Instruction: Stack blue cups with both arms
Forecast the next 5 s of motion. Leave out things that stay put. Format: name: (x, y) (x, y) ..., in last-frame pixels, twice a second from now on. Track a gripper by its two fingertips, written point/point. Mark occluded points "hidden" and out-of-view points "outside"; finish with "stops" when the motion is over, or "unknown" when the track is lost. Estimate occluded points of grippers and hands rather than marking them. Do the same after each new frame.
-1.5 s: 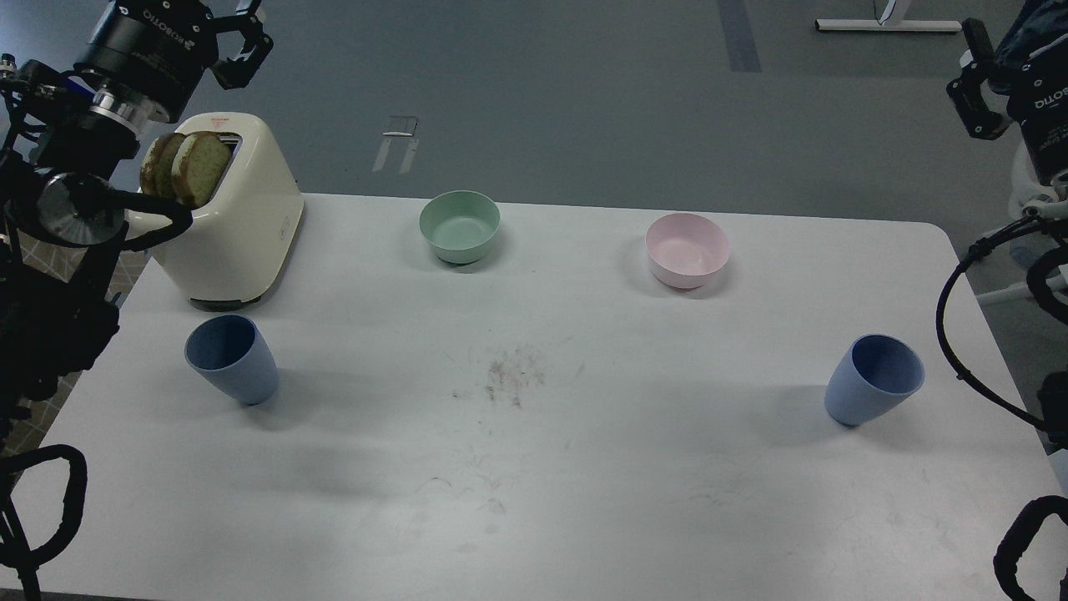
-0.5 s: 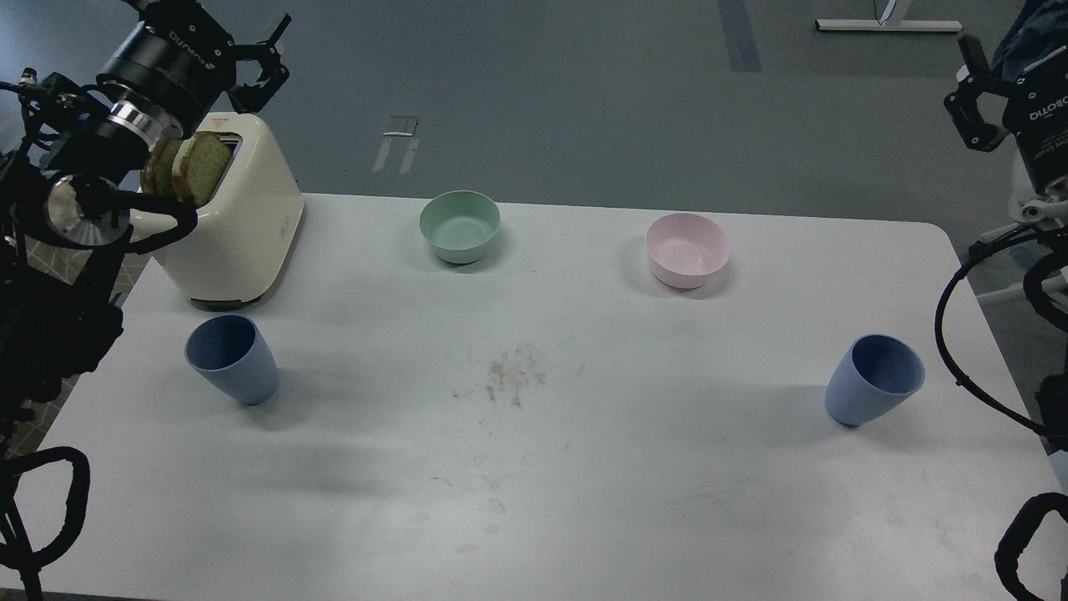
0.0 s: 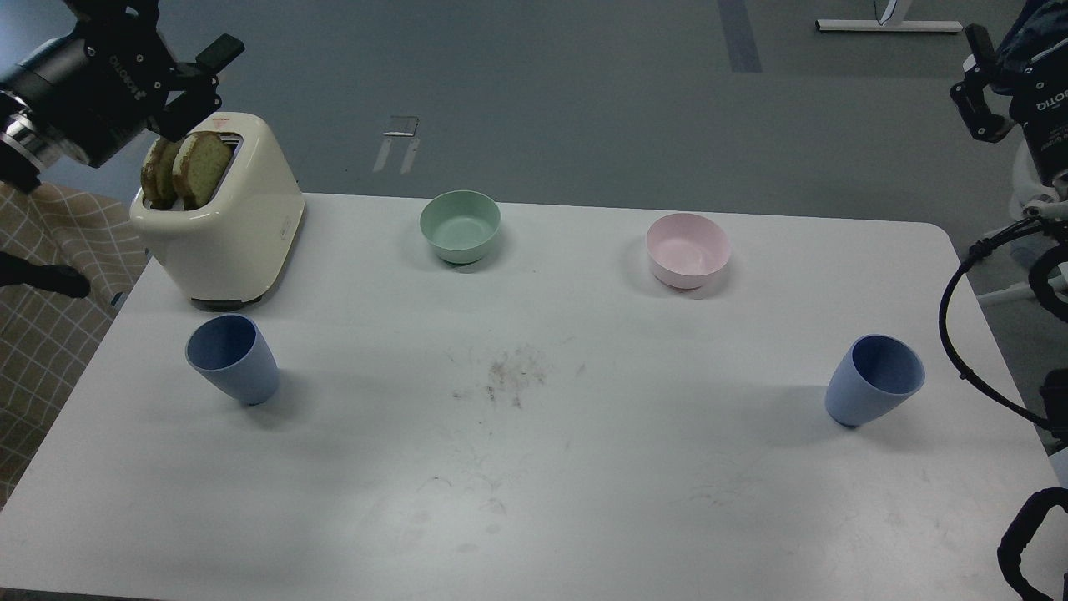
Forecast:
blue cup: (234, 359) (234, 359) (234, 359) (234, 359) (235, 359) (235, 359) (262, 334) (373, 278) (529, 336) (532, 355) (532, 364)
robot's left gripper: outside/(233, 36) (237, 109)/(205, 145) (243, 257)/(193, 251) (241, 316)/(192, 311) (218, 334)/(185, 332) (205, 339)/(201, 338) (214, 322)/(214, 322) (361, 240)/(361, 240) (524, 307)/(524, 307) (528, 336)/(516, 319) (540, 293)/(501, 254)
robot's right gripper: outside/(982, 17) outside/(1000, 12) outside/(1015, 12) outside/(1037, 18) outside/(1038, 17) outside/(1037, 20) outside/(1037, 28) outside outside outside outside

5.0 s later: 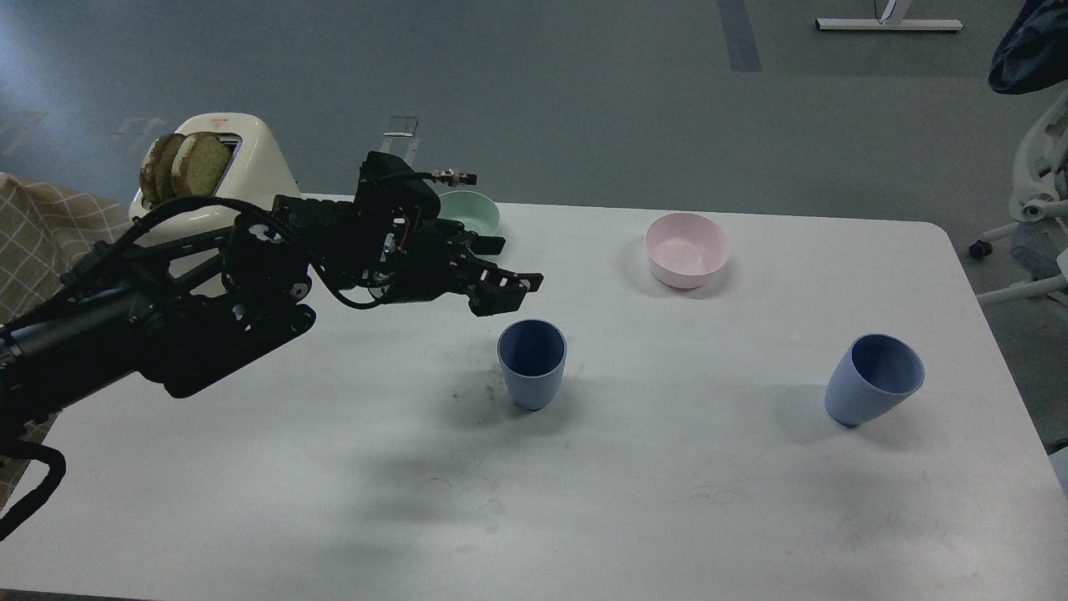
blue cup: (873, 379) (873, 379) (873, 379) (873, 379) (873, 380) (882, 360) (847, 251) (718, 110) (539, 216) (522, 301) (536, 305)
robot's left gripper: (539, 290)/(500, 251) outside/(393, 19) outside outside outside outside outside outside outside outside outside
robot's right gripper: outside outside outside (924, 286)/(990, 294) (906, 350)/(935, 350) (914, 361)/(914, 361) (941, 223)/(941, 223) (726, 98)/(726, 98) (555, 179)/(555, 179) (540, 266)/(540, 266) (552, 270)/(552, 270)

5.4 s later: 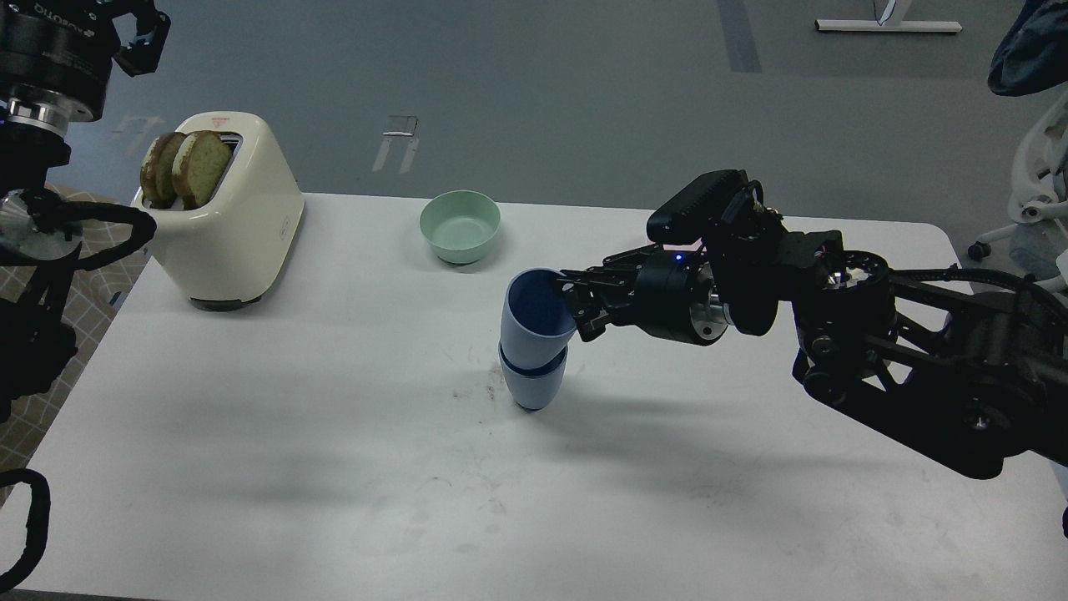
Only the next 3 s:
robot's right gripper: (554, 285)/(554, 285) (549, 288)/(554, 284) (541, 294)/(553, 285) (537, 209)/(600, 181) outside outside outside/(925, 4)

